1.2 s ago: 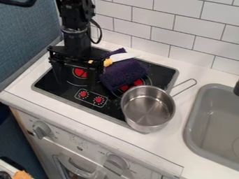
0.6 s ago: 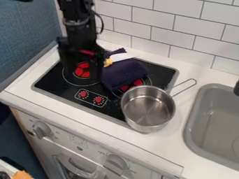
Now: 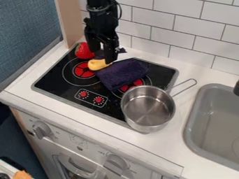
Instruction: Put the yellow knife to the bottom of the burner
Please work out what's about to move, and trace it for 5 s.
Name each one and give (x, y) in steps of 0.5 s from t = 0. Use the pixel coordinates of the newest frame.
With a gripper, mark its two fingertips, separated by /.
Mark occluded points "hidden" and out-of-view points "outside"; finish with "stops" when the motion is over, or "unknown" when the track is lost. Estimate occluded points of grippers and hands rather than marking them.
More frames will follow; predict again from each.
yellow-handled toy knife: (111, 60) (111, 60) (110, 59) (109, 58) (107, 50) (90, 60) (72, 73) (61, 84) (67, 96) (69, 104) (71, 108)
black robot gripper: (94, 51)/(109, 63) (98, 56)/(113, 68) (99, 60)/(107, 69) (98, 60)/(105, 68) (97, 52)/(105, 60) (82, 63)/(96, 67) (69, 82)/(84, 80) (64, 96)/(76, 88) (73, 106)/(80, 96) (77, 114)/(83, 103) (79, 118)/(84, 105)

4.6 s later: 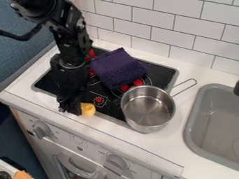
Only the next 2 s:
yellow-handled toy knife: (69, 105) (72, 109) (74, 111) stops
black robot gripper: (77, 115)/(83, 104) (79, 118)/(85, 106) (77, 117)/(86, 100) (66, 96)/(88, 84) (55, 74)/(84, 75)

